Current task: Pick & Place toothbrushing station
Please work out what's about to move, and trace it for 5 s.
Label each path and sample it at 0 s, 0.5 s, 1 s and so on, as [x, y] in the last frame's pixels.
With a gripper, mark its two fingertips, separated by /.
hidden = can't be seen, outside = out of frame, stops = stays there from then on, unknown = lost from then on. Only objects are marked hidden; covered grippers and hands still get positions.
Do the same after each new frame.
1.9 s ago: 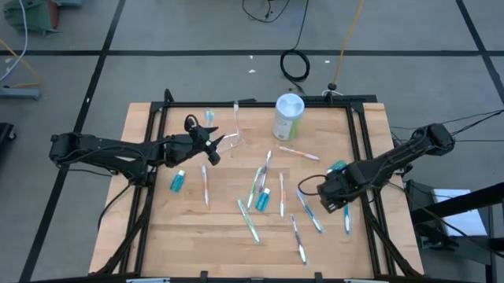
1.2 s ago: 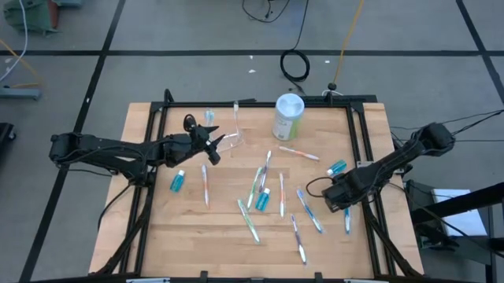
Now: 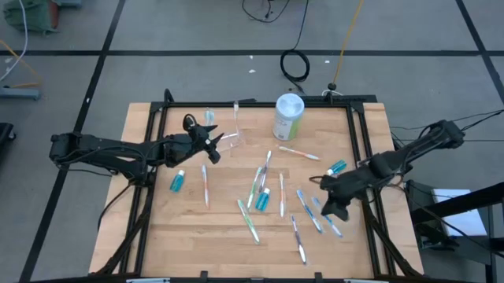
light blue toothbrush: [327, 217] [320, 185] [296, 161] [253, 122] [238, 117] [231, 123] [231, 121] [235, 122] [239, 126] [241, 130] [241, 132]
robot's right gripper: [322, 214]/[322, 214] [309, 193]/[308, 192] [296, 162]/[296, 161] [253, 115]/[253, 115] [236, 115]/[236, 115] [232, 122]/[232, 122] [233, 116]/[233, 116] [237, 121]/[237, 121] [241, 125]/[241, 125] [243, 130]/[245, 126] [251, 137]/[254, 129]

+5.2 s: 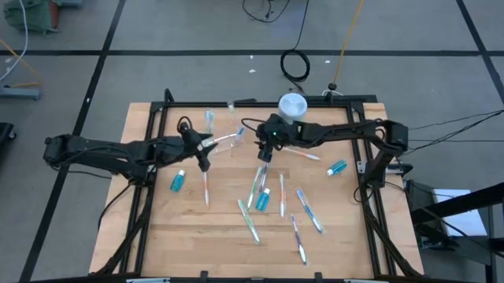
small blue mouthwash bottle: [178, 182] [178, 182] [178, 182] [178, 182] [177, 185] [176, 190] [187, 174] [196, 140] [210, 113] [212, 112] [216, 123]
robot's left gripper: [213, 135]/[218, 143] [195, 155]/[200, 162] [174, 169]/[181, 174] [177, 171]/[184, 176] [177, 174]/[180, 176] [176, 181]/[179, 184] [197, 172]/[199, 176] [206, 130]/[209, 135] [215, 104]/[219, 108] [216, 101]/[221, 104] [217, 116]/[221, 118]
robot's right gripper: [254, 142]/[257, 134] [249, 150]/[251, 141] [247, 164]/[248, 155] stops

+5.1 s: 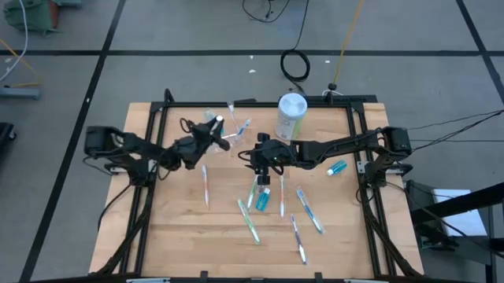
small blue mouthwash bottle: [217, 126] [220, 130] [223, 133] [226, 135] [226, 135] [226, 138] stops
robot's left gripper: [220, 118]/[223, 120] [222, 125]/[226, 127] [224, 125]/[228, 127] [227, 128]/[231, 130] [227, 128]/[232, 131] [225, 126]/[233, 131] [225, 122]/[232, 128] [224, 142]/[229, 149] [222, 154]/[226, 161] stops
robot's right gripper: [245, 164]/[245, 155] [245, 164]/[245, 155] [245, 164]/[245, 155] [245, 164]/[245, 155] [245, 164]/[245, 155] [245, 164]/[245, 155] [245, 165]/[245, 155] [248, 174]/[249, 165] [291, 195]/[294, 186] [303, 206]/[307, 198] [302, 205]/[306, 199]

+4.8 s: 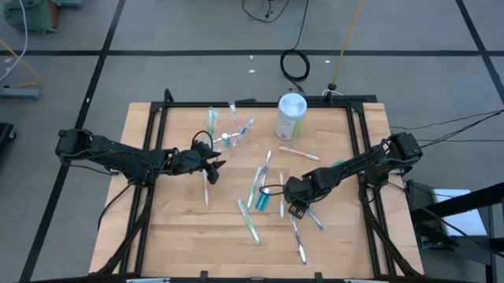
blue and white toothbrush: [310, 210] [312, 205] [311, 204] [290, 170] [269, 137] [239, 115] [231, 119] [230, 121] stops
robot's right gripper: [299, 206]/[303, 198] [304, 203]/[305, 202] [297, 199]/[298, 199] [279, 168]/[279, 167] [265, 133]/[265, 133] [234, 107]/[234, 107] [227, 114]/[227, 113] [228, 118]/[228, 118] [229, 122]/[231, 119] [227, 124]/[230, 116] [241, 126]/[243, 120]

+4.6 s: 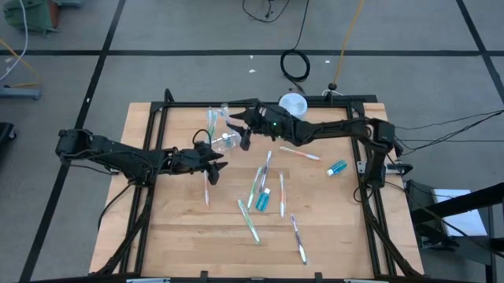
orange and white toothbrush: [206, 186] [206, 186] [206, 186] [206, 186] [206, 186] [206, 186] [206, 190] [207, 195] [208, 200] [209, 181] [210, 161]
robot's left gripper: [224, 156]/[228, 163] [225, 163]/[229, 169] [223, 170]/[226, 176] [215, 174]/[220, 179] [196, 170]/[204, 174] [199, 171]/[207, 174] [203, 178]/[204, 178] [205, 186]/[206, 187] [213, 197]/[214, 197] [226, 196]/[227, 196] [225, 168]/[226, 168]
robot's right gripper: [228, 124]/[230, 117] [244, 126]/[245, 120] [272, 163]/[273, 159] [280, 172]/[281, 168] stops

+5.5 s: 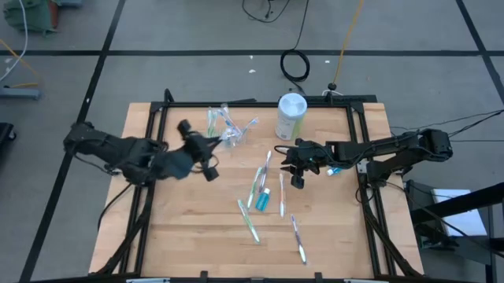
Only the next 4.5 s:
orange and white toothbrush: [217, 142] [220, 129] [213, 126] [211, 126] [211, 127] [211, 129] stops
robot's left gripper: [223, 138]/[223, 138] [226, 124]/[226, 124] [217, 117]/[217, 117] [213, 121]/[213, 121] [213, 120]/[213, 120] [212, 124]/[213, 124] [213, 130]/[214, 130] [213, 130]/[215, 132] [213, 132]/[219, 136] [213, 134]/[219, 139]
robot's right gripper: [280, 168]/[281, 164] [280, 168]/[281, 164] [278, 167]/[279, 163] [277, 166]/[278, 162] [274, 164]/[274, 160] stops

